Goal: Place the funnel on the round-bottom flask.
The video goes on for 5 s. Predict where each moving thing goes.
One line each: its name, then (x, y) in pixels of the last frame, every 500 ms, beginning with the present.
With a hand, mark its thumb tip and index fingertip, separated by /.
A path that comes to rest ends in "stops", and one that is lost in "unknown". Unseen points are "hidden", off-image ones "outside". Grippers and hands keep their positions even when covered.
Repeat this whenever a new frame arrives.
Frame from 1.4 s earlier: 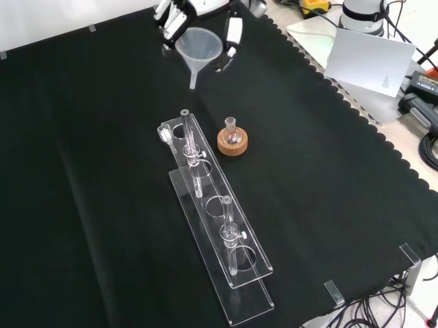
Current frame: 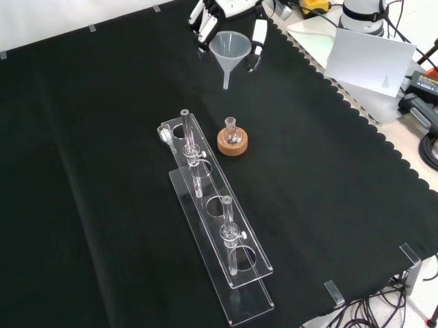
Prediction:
translucent plastic funnel: (229, 55) (230, 70) (232, 78) (234, 85) (234, 89) (233, 93) (232, 96) (231, 98) (231, 102) (230, 104) (230, 105)
white and black five-fingered robot hand: (250, 70)/(201, 55) (251, 85)/(203, 73) (252, 92)/(206, 81) (254, 99)/(208, 89) (253, 103)/(208, 93) (252, 107)/(207, 96) (251, 110)/(207, 100) (250, 112)/(207, 104) (250, 116)/(206, 107) (250, 118)/(206, 108) (250, 120)/(206, 110)

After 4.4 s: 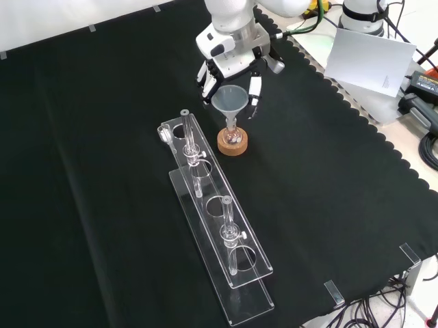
white and black five-fingered robot hand: (250, 118)/(206, 108) (250, 119)/(206, 110) (250, 121)/(206, 111) (245, 121)/(203, 111) (244, 120)/(202, 111) (245, 121)/(201, 112) (246, 121)/(200, 113) (249, 123)/(198, 114) (251, 122)/(195, 111) (254, 114)/(194, 101) (262, 97)/(198, 82)

